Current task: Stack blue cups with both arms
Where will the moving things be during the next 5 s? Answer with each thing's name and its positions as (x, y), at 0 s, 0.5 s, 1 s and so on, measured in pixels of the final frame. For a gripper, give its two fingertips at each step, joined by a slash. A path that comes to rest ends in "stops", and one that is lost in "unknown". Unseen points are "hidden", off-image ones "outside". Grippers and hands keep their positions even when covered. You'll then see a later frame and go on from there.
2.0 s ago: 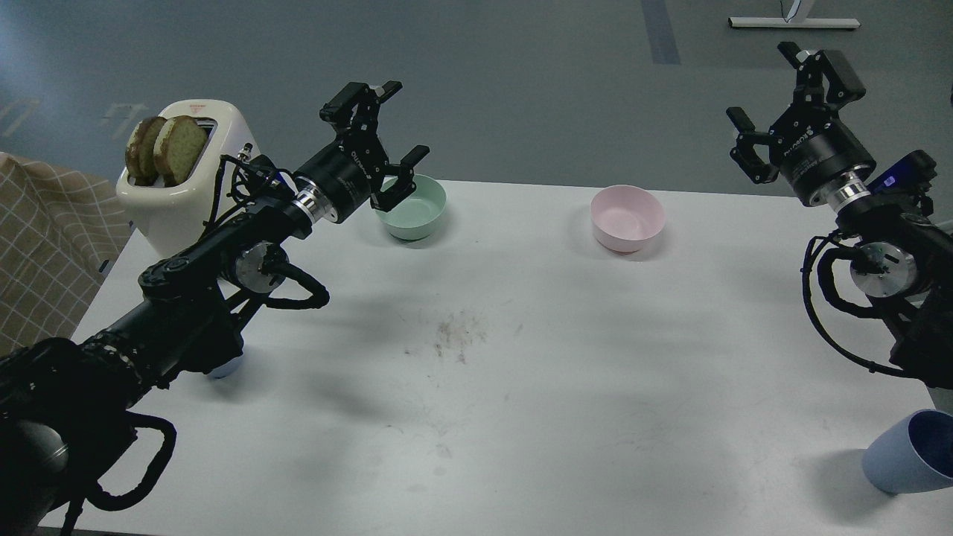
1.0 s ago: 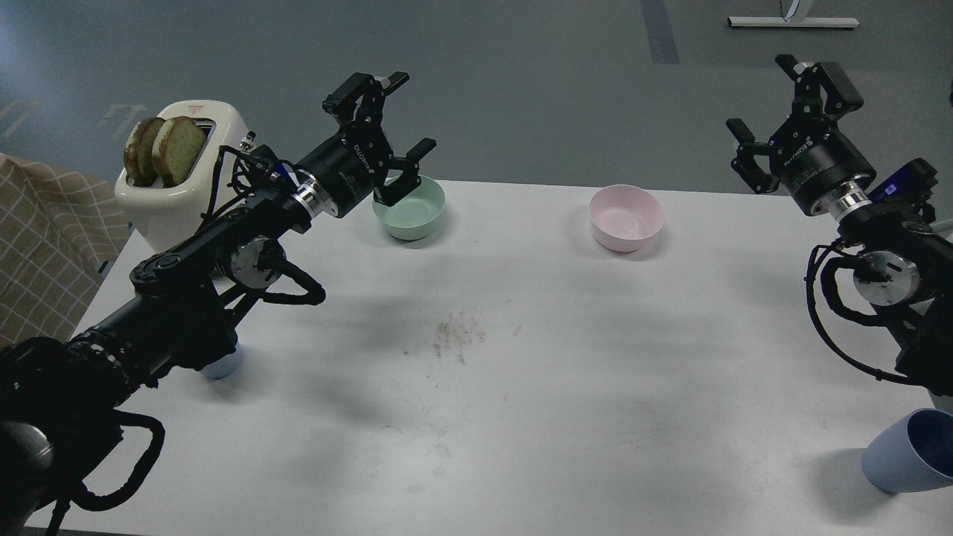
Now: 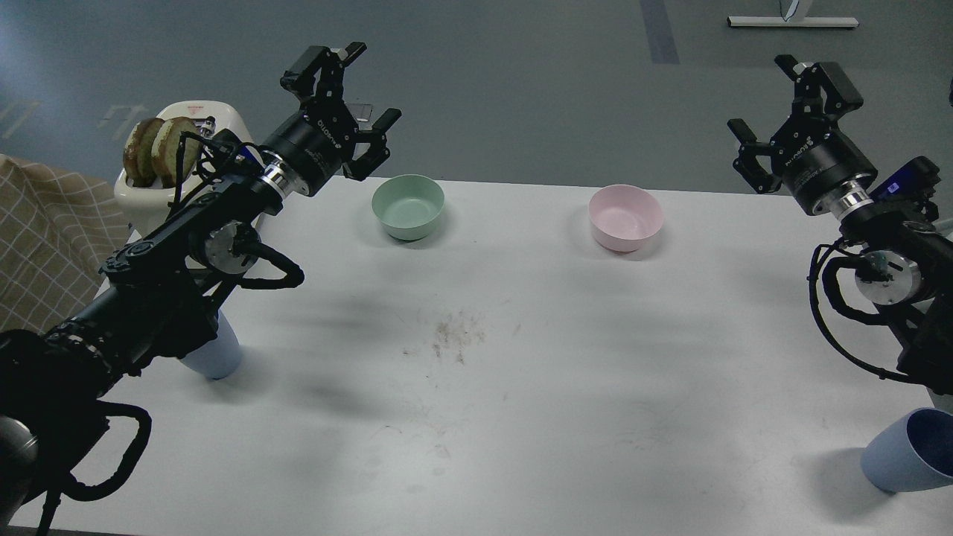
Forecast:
blue cup: (201, 337) (201, 337) (201, 337) (201, 337) (201, 337) (201, 337) (200, 338) (211, 330) (275, 310) (399, 299) (521, 307)
robot's left gripper: (361, 49)/(394, 109) (366, 44)/(401, 105) (383, 37)/(406, 101) (335, 82)/(310, 106) (230, 257)/(184, 236) (192, 316)/(144, 300) (186, 325)/(166, 320) (178, 324)/(178, 324) (248, 264)/(248, 264) (411, 239)/(411, 239) (520, 278)/(520, 278)
robot's right gripper: (782, 57)/(735, 116) (783, 59)/(736, 118) (784, 58)/(736, 117) (783, 56)/(735, 115) (781, 59)/(734, 118) (784, 64)/(737, 123) (784, 72)/(737, 130) (781, 72)/(735, 130) outside/(745, 60) outside outside

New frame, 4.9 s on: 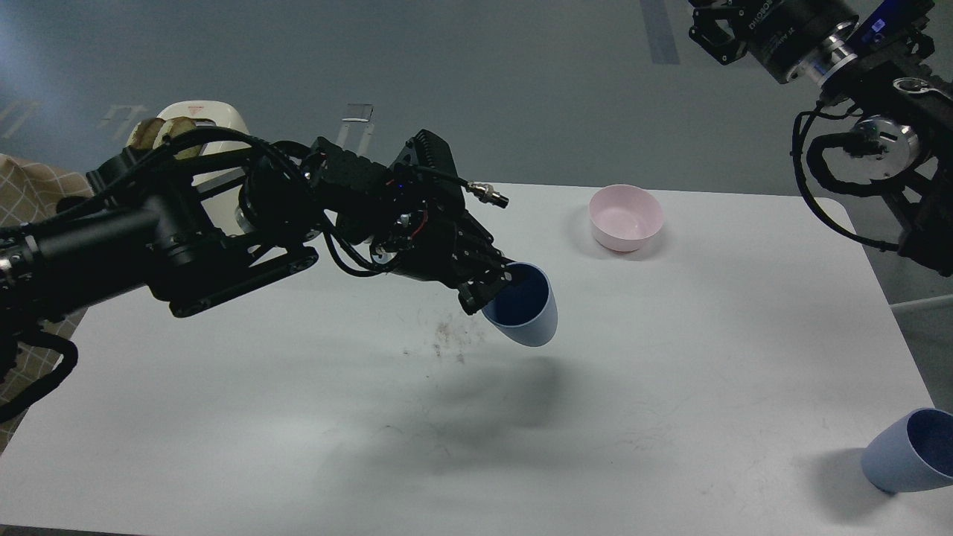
blue cup: (521, 304) (522, 326) stops
robot's left gripper: (501, 274)/(501, 274) (530, 304)/(530, 304) (514, 306)/(514, 306) (517, 331)/(503, 290) (529, 255)/(501, 209) (472, 5)/(443, 36) outside outside outside/(451, 11) outside/(454, 15) outside/(459, 22)
robot's right gripper: outside outside outside outside outside (776, 10)/(769, 75) (889, 211)/(931, 232) outside outside (932, 438)/outside (927, 451)/(940, 451)

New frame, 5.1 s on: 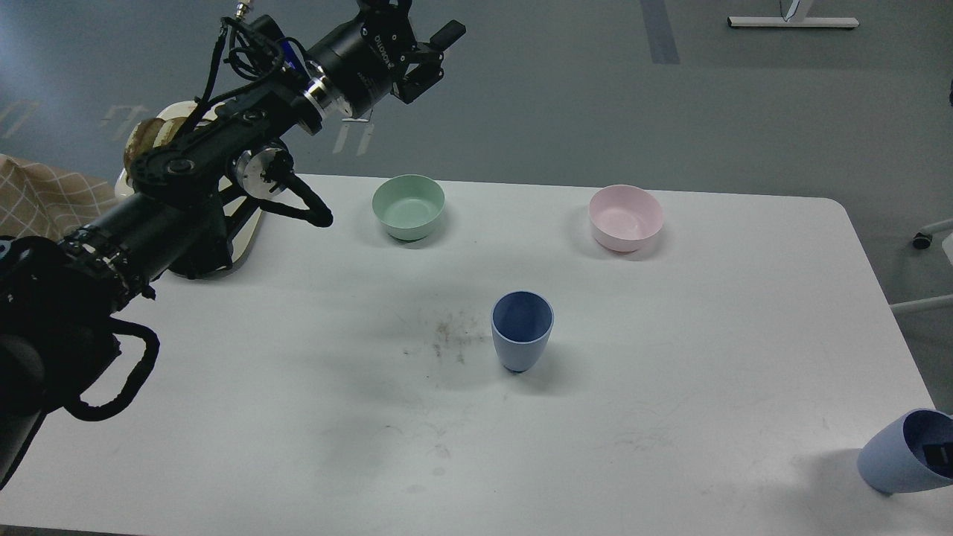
blue cup: (910, 451) (855, 370) (787, 253) (676, 227) (569, 263) (550, 284) (533, 298) (518, 306) (526, 310) stops
robot's left gripper: outside/(459, 23) outside/(460, 25) outside/(463, 26) outside/(461, 26) outside/(454, 24) outside/(454, 22) outside/(449, 21) outside/(448, 21) outside/(441, 22) outside/(396, 61) (336, 25)/(368, 85)
robot's right gripper: (931, 452)/(935, 452) (924, 426)/(924, 426) (857, 237)/(857, 237) (698, 210)/(698, 210) (579, 250)/(579, 250) (563, 263)/(563, 263) (553, 274)/(556, 271) (545, 286)/(563, 263) (542, 167)/(591, 145) (626, 26)/(665, 51) outside/(673, 33)

